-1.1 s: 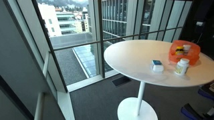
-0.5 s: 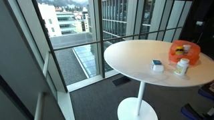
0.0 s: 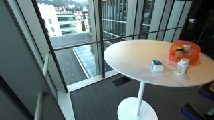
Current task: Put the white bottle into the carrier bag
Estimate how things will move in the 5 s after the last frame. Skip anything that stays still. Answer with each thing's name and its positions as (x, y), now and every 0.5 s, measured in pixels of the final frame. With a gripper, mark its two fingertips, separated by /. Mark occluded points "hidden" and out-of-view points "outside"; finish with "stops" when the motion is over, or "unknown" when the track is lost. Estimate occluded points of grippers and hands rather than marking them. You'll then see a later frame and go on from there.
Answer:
white bottle with yellow label: (182, 67) (182, 67) (182, 67) (182, 67) (182, 67) (182, 67) (181, 66) (179, 59) (182, 48) (185, 43) (186, 42)
black robot gripper: (191, 23)/(206, 25) (185, 32)/(200, 34) (184, 41)/(199, 42) (183, 50)/(198, 49) (181, 58)/(196, 56) (180, 61)/(191, 59) (178, 63)/(187, 61) (178, 55)/(186, 54) (181, 43)/(190, 43) (184, 38)/(193, 38) (185, 37)/(194, 37)

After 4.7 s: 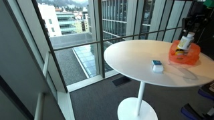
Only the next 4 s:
white bottle with yellow label: (186, 41) (186, 42) (183, 45) (183, 49) (183, 51) (184, 53) stops
black robot gripper: (185, 36)/(194, 37) (185, 37)/(195, 38) (182, 40)/(192, 41) (181, 45)/(190, 45) (181, 45)/(193, 46) (181, 45)/(197, 46) (183, 37)/(198, 39) (188, 27)/(202, 29) (194, 14)/(208, 16)

